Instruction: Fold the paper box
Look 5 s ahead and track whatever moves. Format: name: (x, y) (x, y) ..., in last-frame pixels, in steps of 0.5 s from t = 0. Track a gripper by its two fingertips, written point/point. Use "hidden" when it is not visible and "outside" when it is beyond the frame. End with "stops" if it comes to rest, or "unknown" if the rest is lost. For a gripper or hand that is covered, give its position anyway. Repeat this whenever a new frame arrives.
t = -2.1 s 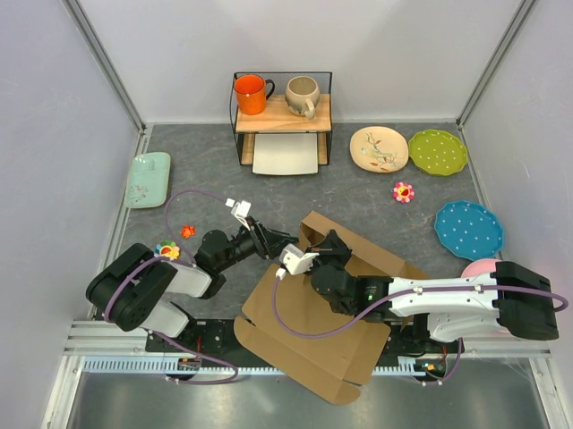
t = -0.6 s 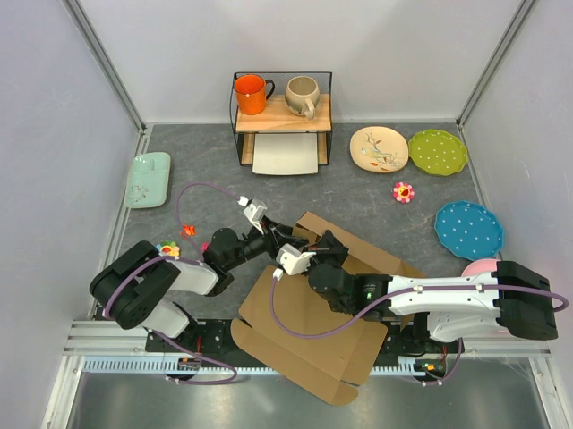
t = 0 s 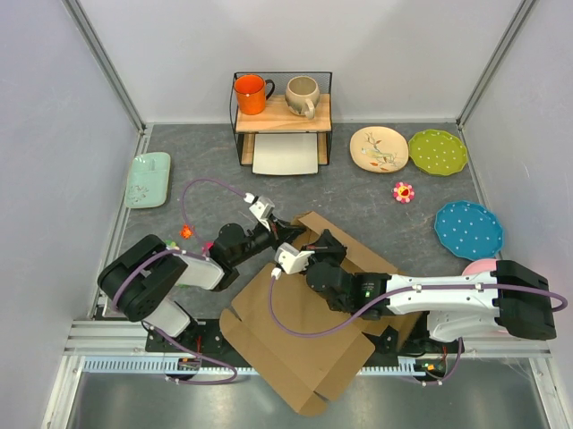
brown cardboard box: (312, 309) (312, 306) (311, 296) (310, 292) (310, 292) (314, 281) (317, 269) (320, 262) stops
robot's left gripper: (305, 227)/(305, 227) (301, 224)/(301, 224) (286, 216)/(286, 216) (285, 214)/(285, 214) (283, 211)/(289, 213) (282, 208)/(282, 208) (266, 192)/(266, 192) (267, 201)/(267, 201) (261, 203)/(261, 203) stops
robot's right gripper: (323, 230)/(323, 230) (311, 238)/(324, 220) (314, 209)/(347, 192) (292, 199)/(315, 189) (289, 203)/(307, 194) (302, 201)/(326, 191) (335, 190)/(366, 186) (374, 197)/(398, 199) (363, 229)/(382, 232) (361, 235)/(368, 236) (343, 237)/(353, 235)

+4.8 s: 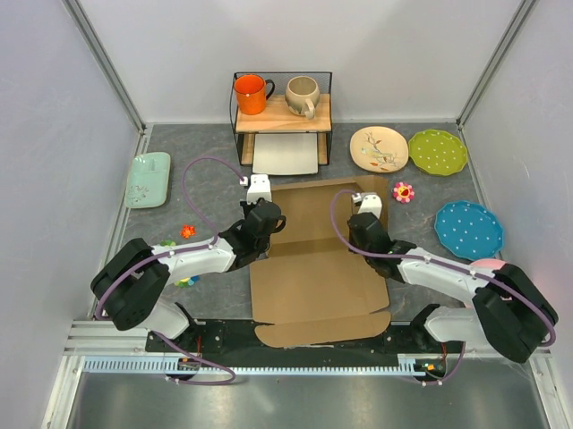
robot's right gripper: (352, 235)/(355, 234) (346, 212)/(374, 211) (358, 198)/(382, 198) (348, 193)/(361, 192) (350, 195)/(376, 195) (367, 214)/(391, 217) (375, 215)/(378, 216) (365, 219)/(365, 219) (346, 226)/(361, 226) (378, 194)/(401, 199) (375, 209)/(395, 217)

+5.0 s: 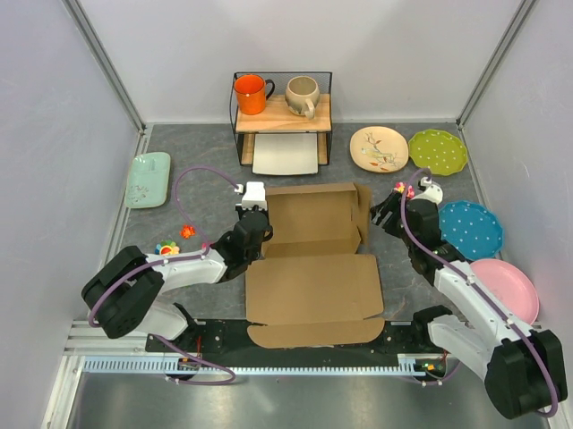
brown cardboard box: (314, 265) (314, 266) (314, 266) (313, 266) (311, 260) (311, 255) (311, 255) (312, 254) (314, 254) stops
robot's left gripper: (261, 204)/(261, 204) (261, 204)/(261, 204) (262, 203)/(262, 203) (262, 202)/(262, 202) (263, 199)/(263, 199) (261, 182)/(261, 182) (263, 196)/(263, 196) (260, 197)/(260, 197) (262, 197)/(262, 197) (266, 195)/(266, 195) (269, 196)/(269, 196)
robot's right gripper: (373, 208)/(393, 217) (352, 207)/(372, 210) (343, 205)/(364, 206) (351, 204)/(354, 204) (355, 203)/(355, 203) (353, 189)/(353, 189) (354, 202)/(357, 202) (348, 205)/(370, 205) (342, 223)/(364, 220) (334, 212)/(358, 210) (333, 204)/(362, 202)

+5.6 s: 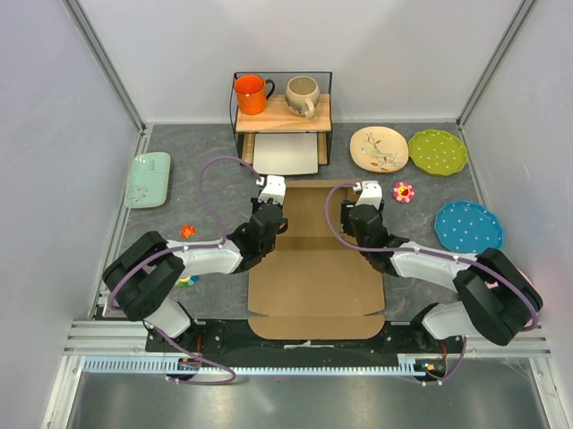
brown cardboard box: (316, 261) (316, 261) (316, 261) (315, 261) (311, 257) (309, 257) (307, 255) stops
robot's left gripper: (269, 197)/(269, 197) (267, 197)/(267, 197) (266, 198)/(266, 198) (265, 199)/(265, 199) (258, 207)/(268, 209) (265, 211)/(267, 211) (266, 209)/(266, 209) (254, 207)/(259, 207) (253, 207)/(256, 207) (255, 209)/(255, 209) (257, 211)/(257, 211)
robot's right gripper: (346, 214)/(366, 213) (357, 213)/(357, 213) (348, 214)/(369, 214) (357, 214)/(357, 214) (357, 214)/(357, 214) (356, 214)/(356, 214) (357, 214)/(357, 214) (339, 210)/(364, 209) (354, 183)/(381, 187) (342, 165)/(363, 174) (336, 175)/(352, 181)

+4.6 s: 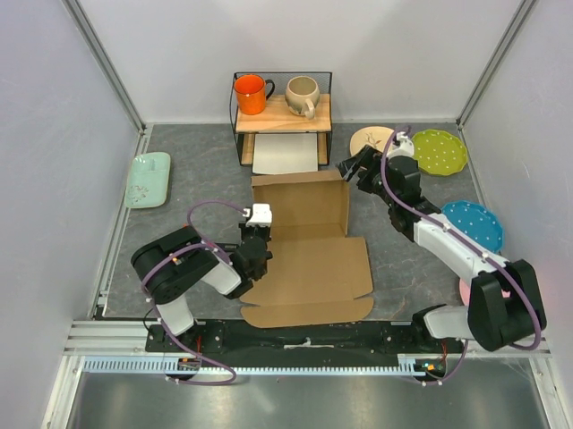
brown cardboard box: (304, 251) (307, 254) (310, 257) (312, 257) (313, 261) (314, 262) (315, 263) (316, 263) (318, 264) (320, 268) (324, 275)
robot's left gripper: (256, 210)/(256, 210) (256, 212)/(257, 212) (252, 221)/(267, 222) (241, 226)/(266, 228) (238, 209)/(260, 204) (262, 206)/(278, 201) (266, 203)/(273, 202) (266, 204)/(272, 203) (264, 206)/(273, 204) (262, 204)/(277, 200) (274, 209)/(283, 207)
robot's right gripper: (338, 164)/(359, 172) (337, 176)/(351, 181) (345, 187)/(359, 190) (348, 192)/(362, 194) (350, 197)/(364, 199) (350, 199)/(364, 201) (352, 204)/(367, 206) (352, 199)/(371, 204) (355, 197)/(367, 200) (359, 205)/(370, 208) (363, 210)/(372, 213)

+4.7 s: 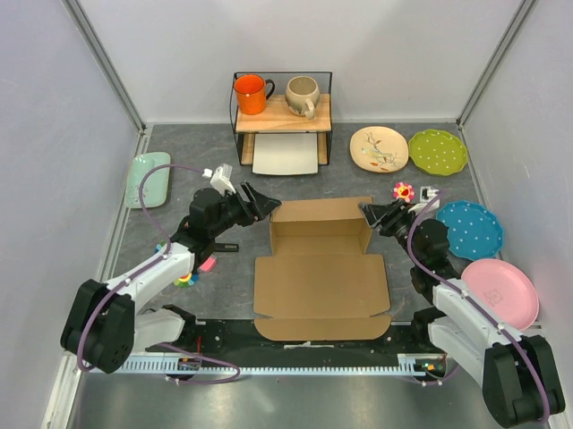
brown cardboard box: (321, 270) (327, 278) (328, 280) (328, 288) (328, 297) stops
robot's left gripper: (265, 207)/(279, 202) (276, 213)/(284, 211) (276, 215)/(284, 213) (280, 221)/(286, 220) (279, 221)/(287, 221) (278, 222)/(287, 222) (277, 222)/(287, 221) (279, 218)/(289, 218) (280, 217)/(290, 217) stops
robot's right gripper: (361, 207)/(371, 210) (363, 212)/(373, 216) (363, 215)/(372, 220) (364, 219)/(371, 225) (359, 223)/(367, 227) (354, 228)/(371, 232) (364, 217)/(389, 217) (349, 233)/(368, 230) (352, 220)/(378, 206) (307, 224)/(326, 193) (309, 259)/(316, 226)

